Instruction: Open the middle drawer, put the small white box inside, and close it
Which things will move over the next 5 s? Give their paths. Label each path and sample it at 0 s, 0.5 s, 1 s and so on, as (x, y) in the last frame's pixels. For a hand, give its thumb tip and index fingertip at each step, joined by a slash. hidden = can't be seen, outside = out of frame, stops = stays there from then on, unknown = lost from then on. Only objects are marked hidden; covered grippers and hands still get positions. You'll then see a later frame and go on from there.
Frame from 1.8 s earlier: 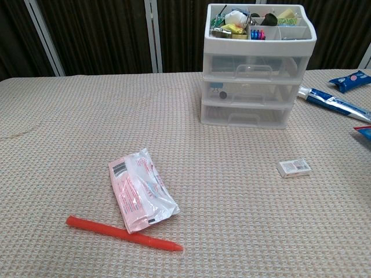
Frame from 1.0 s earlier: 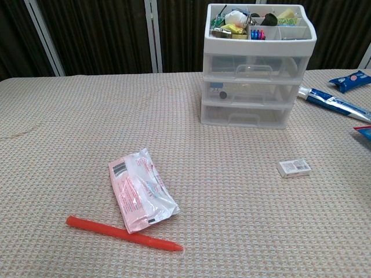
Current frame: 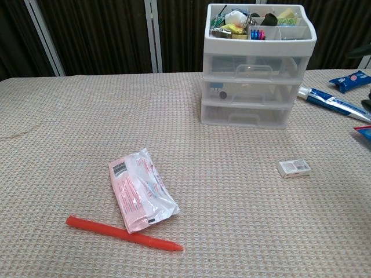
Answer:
clear plastic drawer: (254, 67) (254, 67) (254, 67) (254, 67) (253, 66) (252, 66) (249, 67) (249, 71) (250, 78) stops
white desktop drawer organizer: (254, 67) (254, 67) (254, 67) (254, 67) (254, 66) (252, 66) (250, 67) (248, 69) stops
black and silver robot hand: (362, 103)/(346, 56) (281, 89)/(275, 71) (248, 86)/(250, 75) (237, 85)/(243, 77) (235, 77)/(241, 72) (232, 72)/(237, 69) (230, 73)/(235, 70) (231, 80)/(233, 77) (241, 90)/(237, 87) (263, 77)/(259, 68) (286, 75)/(279, 59)

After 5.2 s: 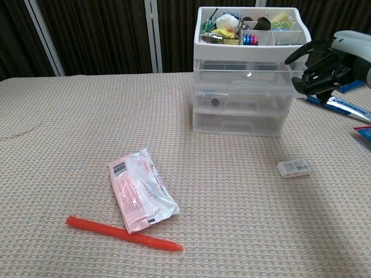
clear plastic drawer: (250, 80) (251, 81) (255, 87) (255, 89) (256, 93) stops
black and silver robot hand: (294, 80)/(286, 63) (297, 84)/(290, 71) (303, 94)/(295, 86) (308, 93)/(298, 85) (313, 94)/(311, 59) (344, 90)/(344, 47) (349, 128)/(345, 86) (315, 180)/(300, 143) (293, 184)/(283, 148) (291, 182)/(284, 150) (293, 178)/(288, 158)

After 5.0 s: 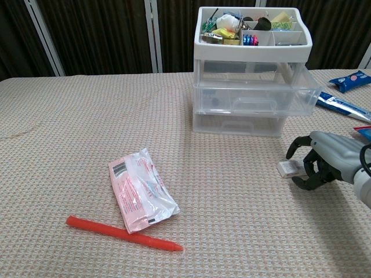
small white box: (294, 169) (296, 171) (307, 158) (345, 114) (340, 62) (297, 56) (275, 76) (272, 100) stops
black and silver robot hand: (293, 178)/(288, 158) (289, 180)/(286, 164) (300, 166)/(297, 149) (340, 123)/(337, 104) (334, 71)/(332, 49) (290, 64)/(289, 44) (271, 75)/(269, 53) (274, 75)/(272, 43) (307, 79)/(293, 33) (344, 160)/(294, 97) (311, 182)/(258, 129)

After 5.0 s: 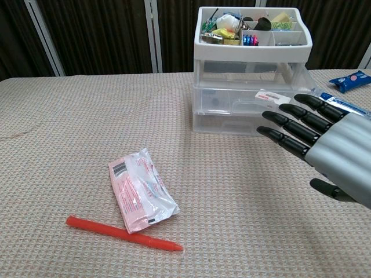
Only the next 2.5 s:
small white box: (272, 100) (274, 97) (269, 86) (263, 76) stops
clear plastic drawer: (256, 94) (257, 91) (252, 82) (248, 73) stops
black and silver robot hand: (311, 182)/(258, 129) (294, 172)/(246, 124) (288, 155)/(243, 109) (286, 141)/(247, 95) (285, 141)/(246, 94) (323, 140)/(288, 74)

